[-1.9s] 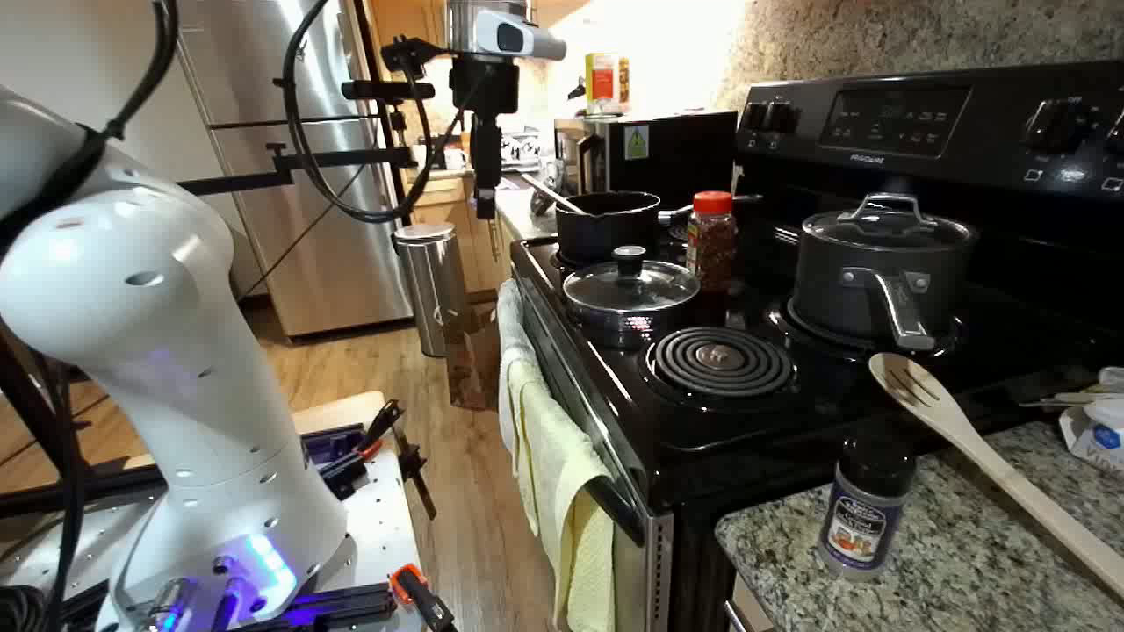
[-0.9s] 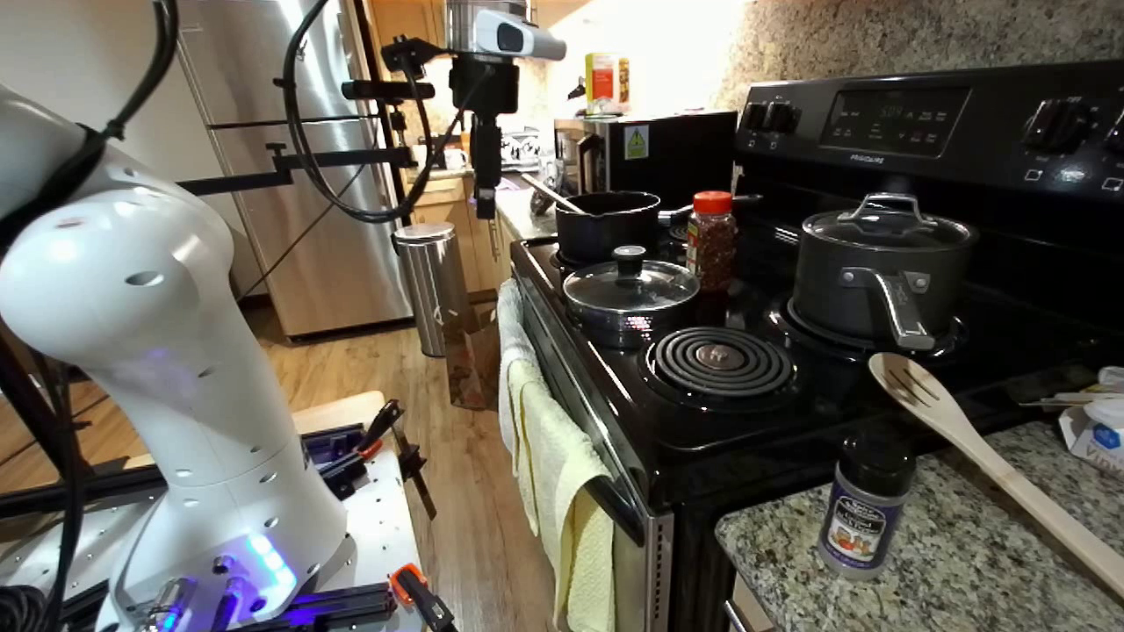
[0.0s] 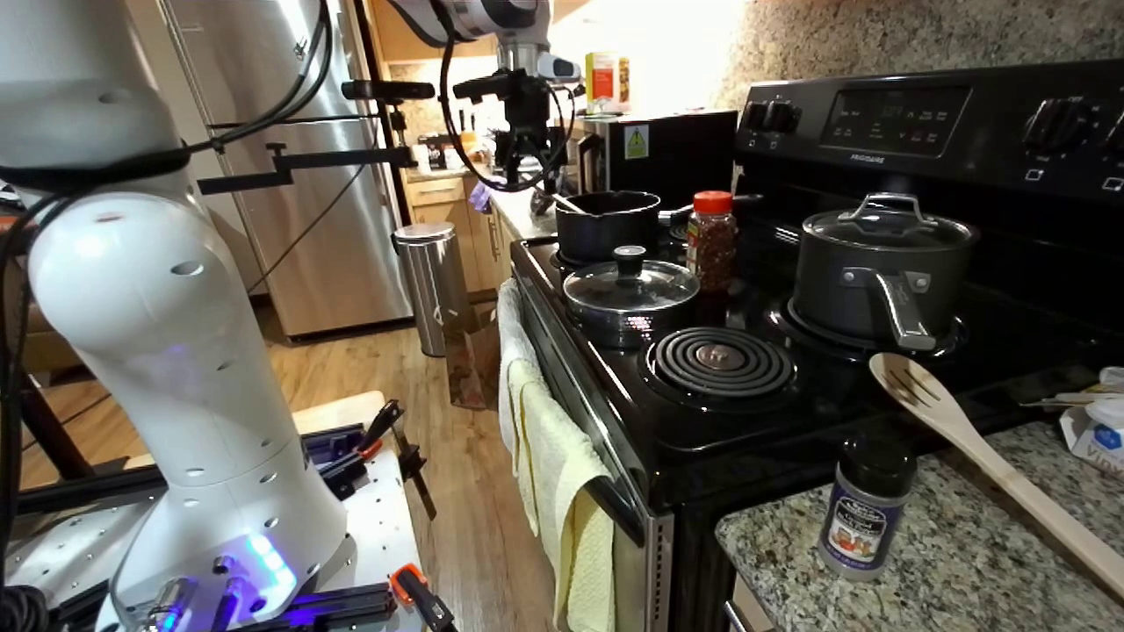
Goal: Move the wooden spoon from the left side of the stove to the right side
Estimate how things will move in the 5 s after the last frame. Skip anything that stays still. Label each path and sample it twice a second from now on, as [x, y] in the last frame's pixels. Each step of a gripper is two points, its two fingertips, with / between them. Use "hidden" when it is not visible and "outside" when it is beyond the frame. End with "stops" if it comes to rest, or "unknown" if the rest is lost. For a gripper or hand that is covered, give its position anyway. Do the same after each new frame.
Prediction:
solid wooden spoon: [581, 212] [581, 212] [581, 212] [581, 212] [581, 212] [581, 212] [581, 212] [581, 212] [585, 214] [593, 211] [578, 190]
gripper: [548, 195]/[515, 194] [554, 192]/[521, 190] [544, 176]/[522, 169] [542, 179]/[527, 172] [510, 183]/[513, 174] [506, 189]/[513, 179] [515, 194]/[529, 184] [528, 189]/[542, 179] [540, 209]/[550, 202] [536, 214]/[539, 212] [508, 183]/[509, 182]

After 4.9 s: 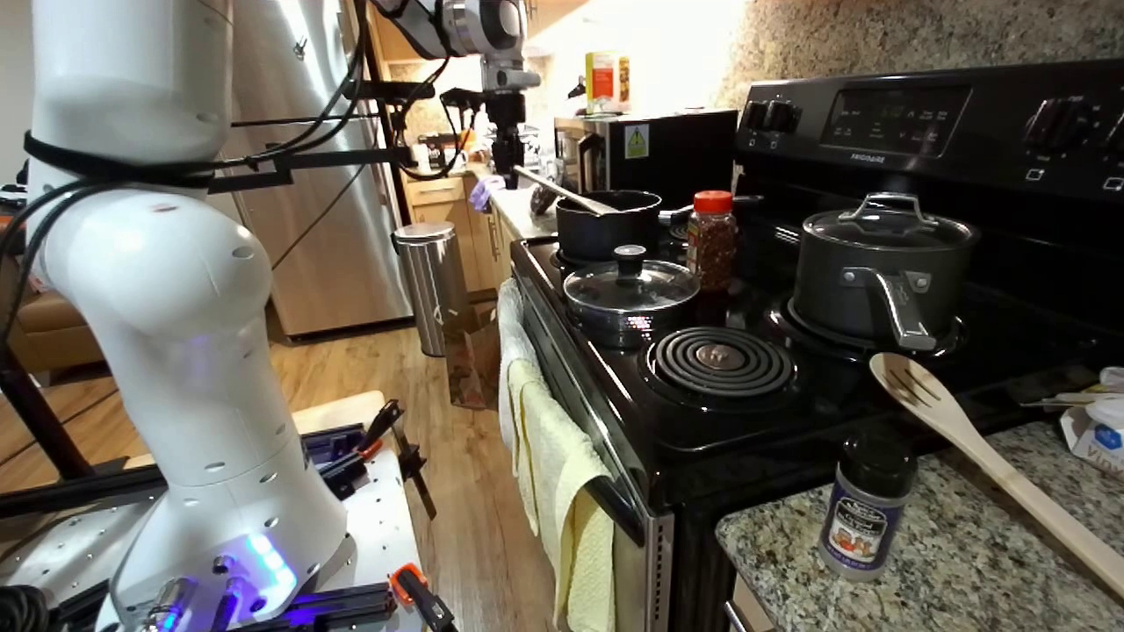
solid wooden spoon: [580, 200] [566, 126] [573, 119] [622, 83] [668, 50] [693, 47] [732, 47] [721, 61] [720, 75] [691, 90] [681, 97]
gripper: [511, 191]/[513, 190] [498, 130]/[500, 130] [507, 127]/[509, 127] [572, 66]/[573, 66] [581, 69]/[583, 70] [601, 41]/[602, 42] [621, 18]/[620, 20] [610, 2]/[608, 5] outside outside outside

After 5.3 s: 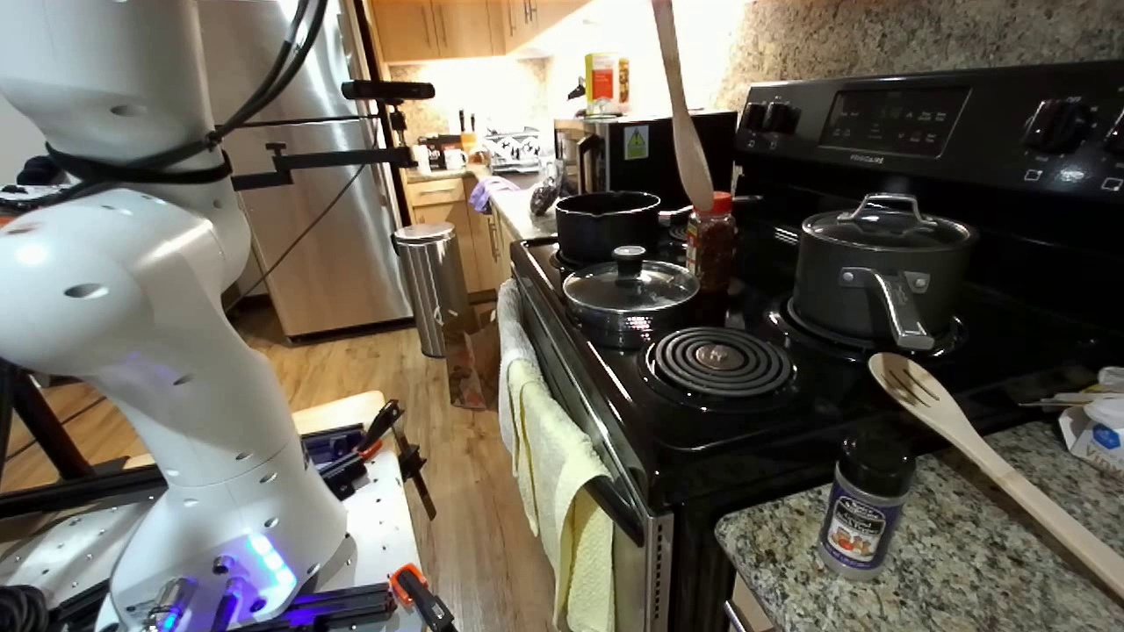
solid wooden spoon: [678, 98] [699, 95] [756, 107] [796, 178] [781, 253] [816, 287] [859, 343] [882, 382] [883, 404] [883, 426] [883, 429]
gripper: outside [663, 10]/[654, 6] [697, 31]/[687, 26] [799, 212]/[785, 205] [760, 312]/[747, 303] [912, 376]/[897, 372] [939, 463]/[925, 460] [976, 519]/[960, 516] [957, 525]/[942, 523] [964, 544]/[953, 544] [982, 537]/[971, 538]

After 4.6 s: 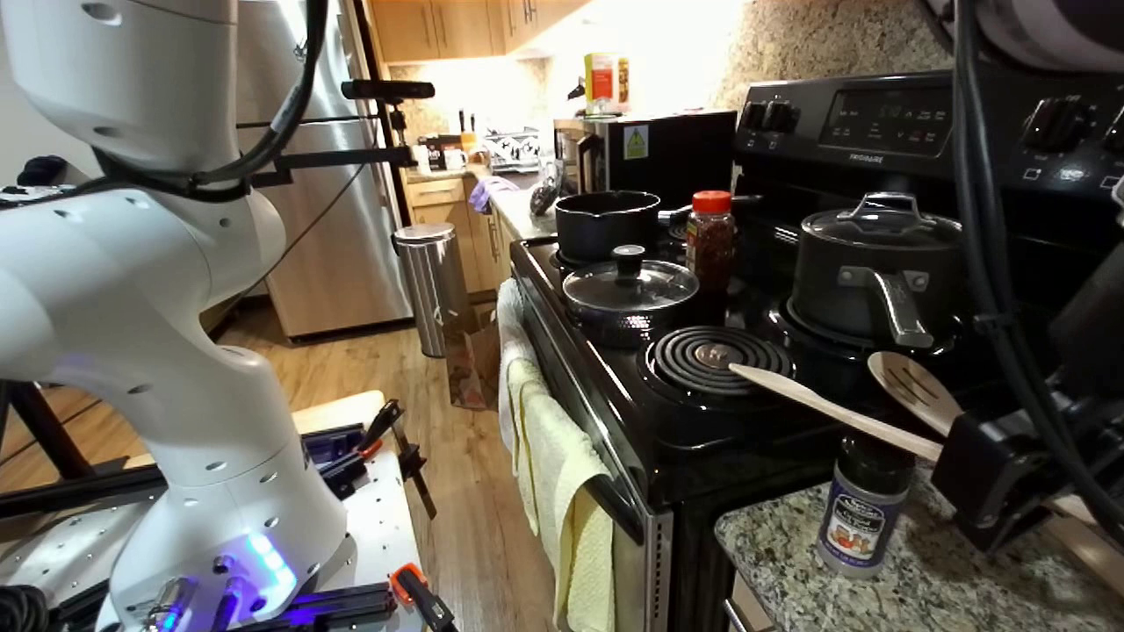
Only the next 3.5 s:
solid wooden spoon: [883, 430] [883, 429] [883, 428] [883, 427] [892, 417] [927, 442] [962, 477] [960, 502]
gripper: [976, 544]/[965, 544] [983, 538]/[972, 539] [953, 530]/[941, 530] [949, 535]/[939, 536] [953, 515]/[943, 516] [988, 552]/[978, 553] outside outside

